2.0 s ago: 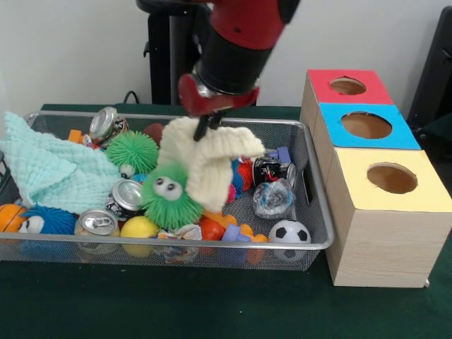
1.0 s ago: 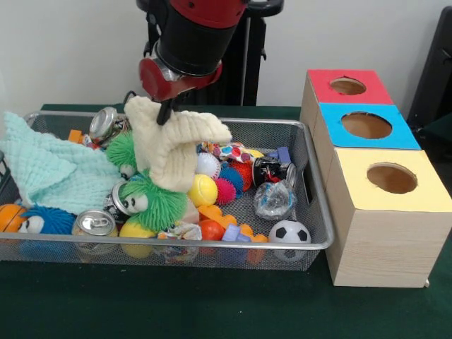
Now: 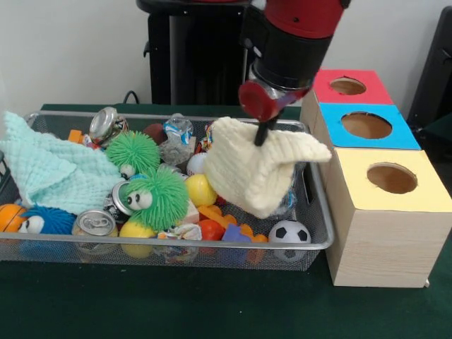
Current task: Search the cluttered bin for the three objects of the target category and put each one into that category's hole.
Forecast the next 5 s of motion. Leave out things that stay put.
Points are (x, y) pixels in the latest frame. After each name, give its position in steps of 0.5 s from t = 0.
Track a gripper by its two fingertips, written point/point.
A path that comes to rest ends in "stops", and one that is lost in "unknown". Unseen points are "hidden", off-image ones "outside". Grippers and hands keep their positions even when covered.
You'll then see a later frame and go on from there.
cream cloth: (258, 162) (280, 179) (278, 181) stops
gripper: (263, 144)/(263, 144) (300, 163)/(300, 163) (292, 168)/(292, 168) (298, 172)/(294, 177) (302, 168)/(290, 180) (278, 159)/(262, 172) (223, 153)/(200, 165) (202, 156)/(177, 168) (205, 165)/(181, 178) (267, 183)/(249, 197) (268, 187)/(252, 201)

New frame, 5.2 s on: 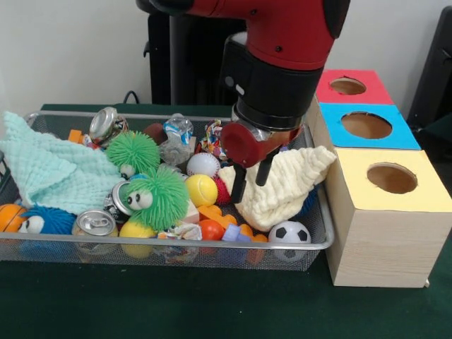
green spiky toy with eyes: (156, 198) (156, 198) (156, 198) (156, 199) (156, 199) (157, 195) (157, 191) (159, 189) (186, 170) (215, 165) (235, 170)
gripper: (259, 188)/(242, 202) (238, 189)/(219, 203) (198, 191)/(178, 203) (178, 193)/(158, 205) (169, 199)/(149, 211) (171, 199)/(152, 211) (168, 193)/(167, 194) (168, 188)/(168, 188) (188, 169)/(188, 169) (221, 156)/(221, 156) (244, 161)/(244, 161)

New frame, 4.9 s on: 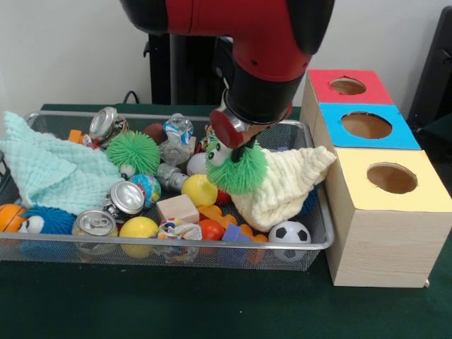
green spiky toy with eyes: (237, 165) (230, 194) stops
crushed black can: (124, 201) (124, 201) (124, 201) (124, 201) (124, 201) (124, 201) (124, 201) (124, 201) (125, 201) (123, 199) (116, 195)
gripper: (240, 160)/(240, 160) (258, 155)/(239, 169) (258, 155)/(239, 169) (249, 161)/(231, 175) (230, 164)/(211, 177) (158, 184)/(133, 195) (91, 185)/(63, 196) (95, 189)/(70, 203) (117, 202)/(95, 217) (120, 200)/(100, 215) (105, 196)/(86, 211)

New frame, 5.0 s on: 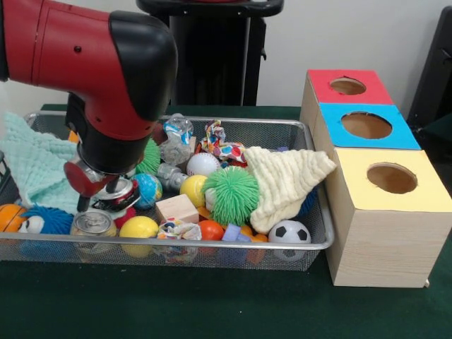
mint green cloth: (56, 171) (56, 171) (56, 171) (56, 173) (56, 175) (56, 176) (65, 174) (80, 171) (173, 174) (247, 162) (260, 162)
crushed black can: (116, 195) (130, 198) (129, 200) (129, 200) (130, 200) (130, 200) (136, 201) (147, 202) stops
gripper: (103, 196)/(84, 211) (80, 187)/(59, 201) (78, 185)/(57, 200) (88, 193)/(69, 209) (78, 202)/(69, 209) (74, 207)/(74, 207) (85, 193)/(85, 193) (146, 167)/(146, 167) (233, 154)/(233, 154) (302, 124)/(302, 124) (287, 134)/(287, 134)

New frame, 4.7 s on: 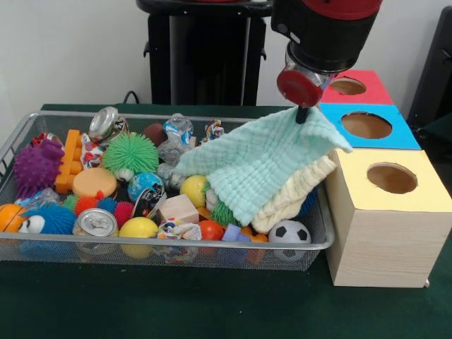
mint green cloth: (264, 156) (258, 165) (254, 169) (252, 170) (249, 172) (238, 175) stops
gripper: (304, 120)/(304, 120) (284, 138)/(284, 138) (272, 150)/(272, 150) (277, 144)/(263, 160) (267, 145)/(253, 161) (224, 158)/(205, 172) (145, 168)/(119, 181) (125, 171)/(98, 183) (124, 182)/(96, 193) (121, 183)/(94, 195) (124, 180)/(98, 192)

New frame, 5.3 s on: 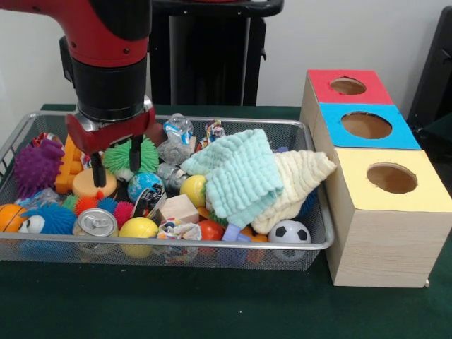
crushed clear plastic bottle: (177, 139) (177, 139) (177, 139) (177, 139) (177, 139) (178, 140) (183, 139) (195, 132) (201, 127) (194, 135) (194, 135)
gripper: (128, 174)/(104, 187) (125, 164)/(103, 177) (117, 154)/(99, 169) (119, 148)/(108, 164) (134, 155)/(129, 172) (150, 152)/(148, 169) (171, 140)/(171, 158) (196, 130)/(199, 147) (219, 107)/(226, 124) (236, 81)/(245, 97) (281, 56)/(292, 70)

